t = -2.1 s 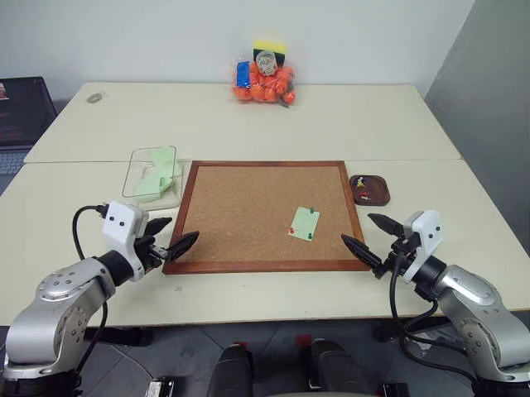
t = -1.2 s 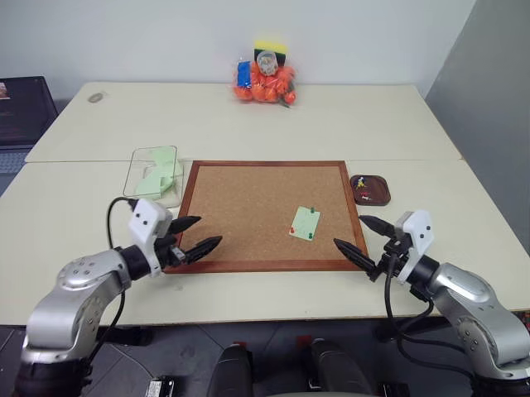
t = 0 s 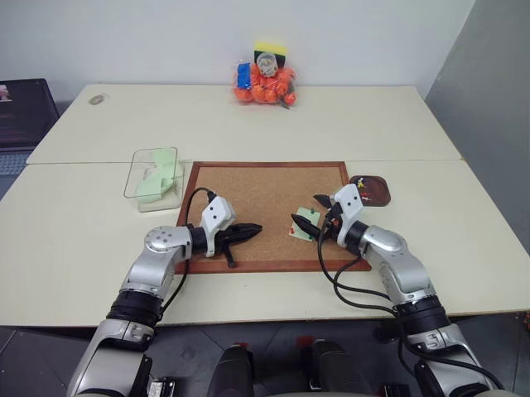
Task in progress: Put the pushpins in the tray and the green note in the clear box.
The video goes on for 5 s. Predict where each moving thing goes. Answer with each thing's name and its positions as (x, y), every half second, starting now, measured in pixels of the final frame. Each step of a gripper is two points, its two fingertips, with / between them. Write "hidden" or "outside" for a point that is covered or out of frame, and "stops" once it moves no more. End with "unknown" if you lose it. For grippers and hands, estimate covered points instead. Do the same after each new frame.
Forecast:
green pushpin: (311, 210) hidden hidden hidden hidden hidden hidden (365, 195) (365, 195) (365, 195) hidden
right gripper: (291, 214)/(313, 196) (298, 211)/(310, 201) (305, 202)/(307, 200) (316, 186)/(318, 184) (352, 177)/(354, 175) (364, 179)/(371, 177) (342, 193)/(367, 182) (299, 238)/(317, 212) (289, 248)/(304, 224) (291, 237)/(298, 226) (297, 224)/(301, 217)

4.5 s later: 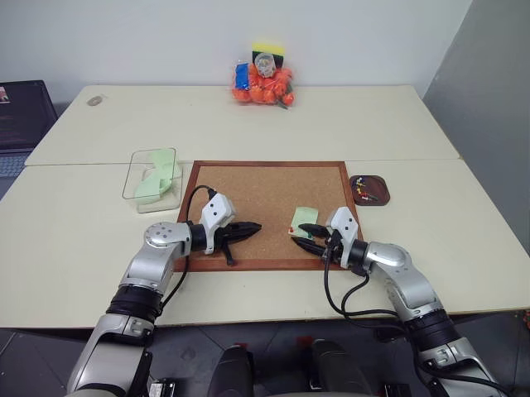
green paper note: (303, 222) (303, 222) (302, 221) (302, 221) (302, 221) (302, 221) (302, 221) (301, 221) (301, 221) (301, 218) (301, 205)
green pushpin: (310, 236) hidden hidden hidden hidden hidden (363, 187) stops
right gripper: (291, 237)/(298, 226) (297, 224)/(301, 217) (303, 211)/(305, 208) (339, 194)/(341, 192) (366, 182)/(374, 179) (344, 190)/(370, 180) (283, 227)/(301, 203) (272, 239)/(286, 216) (275, 229)/(280, 220) (277, 222)/(278, 219) (277, 206)/(279, 203)

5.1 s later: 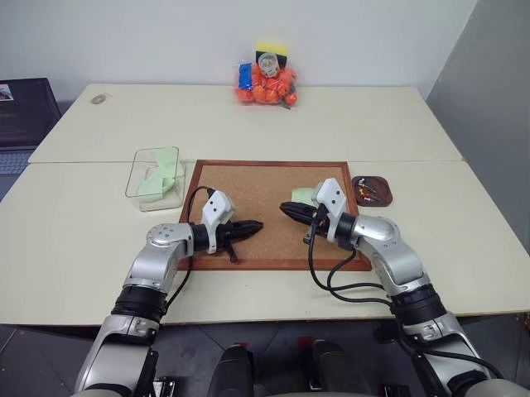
green paper note: (304, 202) (303, 203) (297, 203) (287, 202) (285, 200) (285, 201) (283, 200) (293, 200) (316, 207) (330, 216) (328, 217)
left gripper: (263, 225)/(262, 222) (273, 210)/(275, 206) (281, 202)/(285, 197) (284, 203)/(289, 198) (285, 202)/(288, 199) (284, 202)/(285, 199) (283, 202)/(284, 199) (289, 199)/(289, 197) (311, 204)/(308, 200) (327, 212)/(323, 205) (325, 213)/(321, 206)
right gripper: (280, 207)/(282, 203) (280, 216)/(281, 212) (275, 223)/(275, 218) (264, 224)/(264, 220) (262, 222)/(263, 218) (265, 218)/(265, 213) (272, 207)/(270, 200) (308, 181)/(308, 176) (358, 170)/(361, 167) (377, 178)/(380, 176) (364, 181)/(378, 177)

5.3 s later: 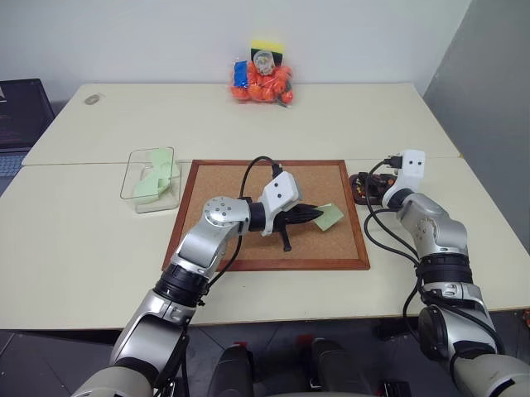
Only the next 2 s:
green paper note: (327, 217) (298, 198) (201, 157) (152, 170) (154, 177)
left gripper: (324, 213)/(320, 207) (296, 196)/(291, 193) (199, 156)/(194, 156) (148, 167)/(144, 167) (164, 164)/(129, 165)
right gripper: (357, 181)/(383, 175) (341, 184)/(370, 172) (300, 214)/(325, 185) (289, 216)/(312, 184) (289, 213)/(312, 183)

